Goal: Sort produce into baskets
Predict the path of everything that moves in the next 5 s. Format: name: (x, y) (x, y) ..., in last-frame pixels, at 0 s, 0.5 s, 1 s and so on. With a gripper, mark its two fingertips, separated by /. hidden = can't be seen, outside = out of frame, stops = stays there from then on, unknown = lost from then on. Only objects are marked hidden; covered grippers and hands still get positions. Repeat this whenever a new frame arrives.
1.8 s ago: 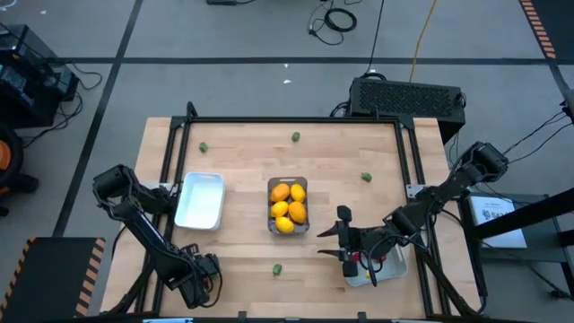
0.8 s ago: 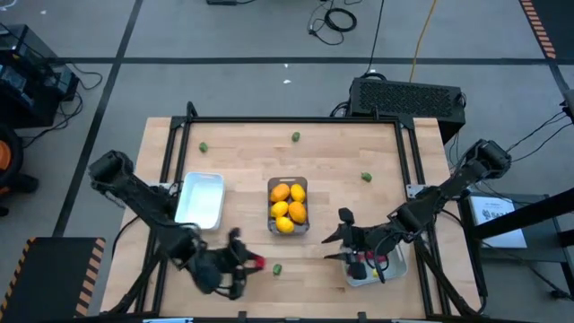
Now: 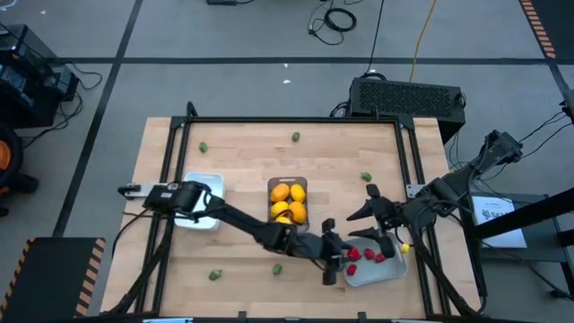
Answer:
robot's left gripper: (356, 251)/(357, 260) (357, 240)/(357, 259) (306, 209)/(307, 228) (240, 140)/(247, 158) (201, 133)/(214, 141) (198, 139)/(211, 145) (198, 143)/(212, 147) (198, 145)/(212, 150) (200, 146)/(210, 150) (204, 148)/(208, 150) (209, 151)/(212, 153)
robot's right gripper: (349, 234)/(347, 221) (347, 225)/(347, 212) (349, 207)/(353, 196) (356, 180)/(363, 171) (338, 185)/(345, 176) (331, 176)/(336, 166) (332, 171)/(338, 161) (328, 169)/(334, 159) stops

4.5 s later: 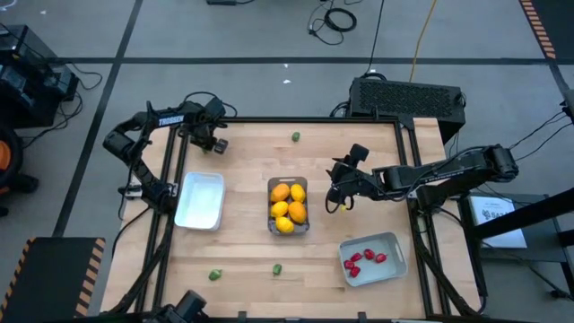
small green vegetable: (205, 148) hidden hidden hidden hidden (218, 202) stops
robot's left gripper: (204, 148)/(208, 150) (209, 151)/(212, 153) (211, 173)/(214, 175) (207, 193)/(211, 199) (222, 206)/(226, 215) (228, 247)/(231, 258) (274, 266)/(269, 280) (288, 269)/(282, 281) (279, 267)/(272, 278) stops
robot's right gripper: (327, 169)/(332, 159) (327, 169)/(332, 159) (326, 168)/(331, 158) (325, 168)/(330, 158) (323, 171)/(328, 161) (321, 173)/(325, 163) (318, 193)/(321, 182) (325, 211)/(327, 200) stops

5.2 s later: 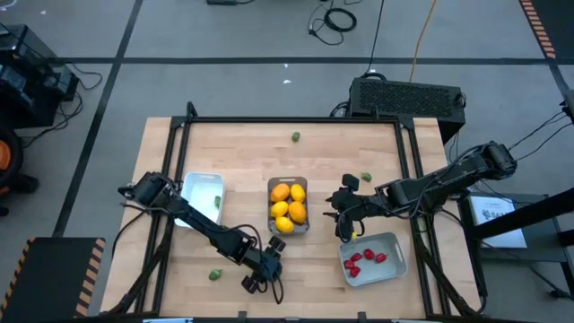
robot's left gripper: (282, 268)/(276, 276) (272, 254)/(269, 262) (212, 199)/(214, 207) (193, 191)/(197, 205) (243, 221)/(245, 237) (236, 264)/(237, 279) (218, 266)/(220, 282) (216, 265)/(218, 281) (213, 268)/(215, 283) (213, 263)/(213, 266) (204, 210)/(207, 213)

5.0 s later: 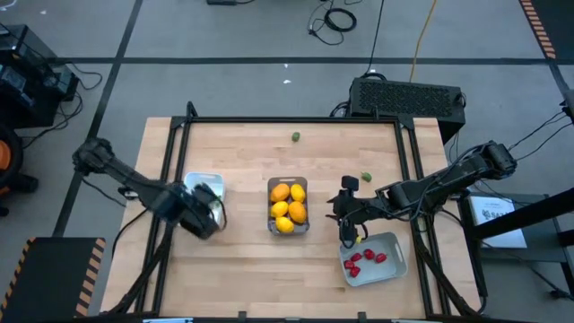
small green vegetable: (366, 177) hidden hidden hidden hidden hidden hidden hidden hidden (286, 154) (239, 178)
robot's left gripper: (204, 210)/(207, 213) (197, 204)/(200, 207) (193, 191)/(200, 200) (262, 131)/(266, 143) (265, 119)/(268, 131) (267, 130)/(268, 141) (266, 132)/(268, 143) (262, 133)/(264, 144) (259, 130)/(262, 141) (252, 121)/(256, 131) (251, 120)/(256, 129)
robot's right gripper: (327, 215)/(327, 203) (333, 186)/(334, 175) (348, 177)/(351, 167) (358, 182)/(362, 174) (360, 184)/(365, 176) (359, 179)/(366, 173) (364, 179)/(370, 172) (363, 179)/(368, 175) (342, 162)/(343, 160) (286, 157)/(287, 154) (235, 187)/(235, 184)

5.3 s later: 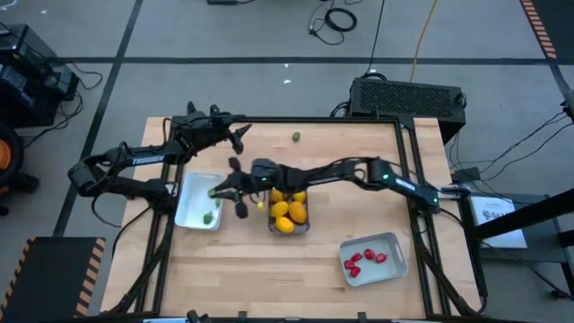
small green vegetable: (212, 193) (206, 202) (213, 211) stops
robot's left gripper: (246, 116)/(252, 125) (246, 116)/(252, 125) (237, 113)/(244, 121) (215, 109)/(225, 114) stops
robot's right gripper: (213, 192)/(212, 189) (203, 201)/(202, 193) (219, 204)/(216, 194) (263, 169)/(264, 158) (286, 129)/(294, 122) (293, 134)/(302, 128) (294, 138)/(302, 131) (294, 140)/(303, 133) (294, 140)/(301, 135) (296, 141)/(298, 139) (295, 140)/(295, 140)

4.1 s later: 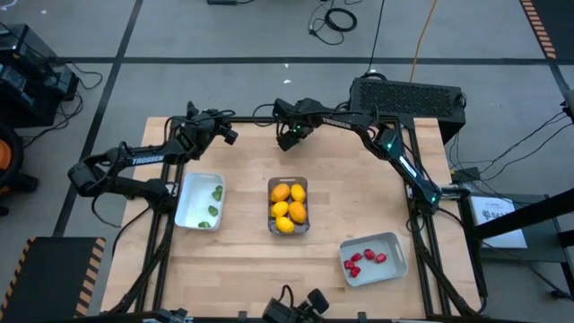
robot's left gripper: (218, 110)/(228, 116) (218, 110)/(228, 116) (218, 110)/(228, 116) (218, 110)/(227, 116) (254, 124)/(260, 132) (279, 130)/(285, 138) (284, 132)/(291, 146) (284, 133)/(291, 146) (287, 140)/(290, 147) (277, 132)/(280, 138) (215, 165)/(220, 169)
robot's right gripper: (294, 140)/(300, 136) (295, 141)/(296, 140) (291, 140)/(291, 140) (275, 150)/(275, 150) (317, 152)/(317, 152) (337, 169)/(337, 169) (342, 174)/(342, 174) stops

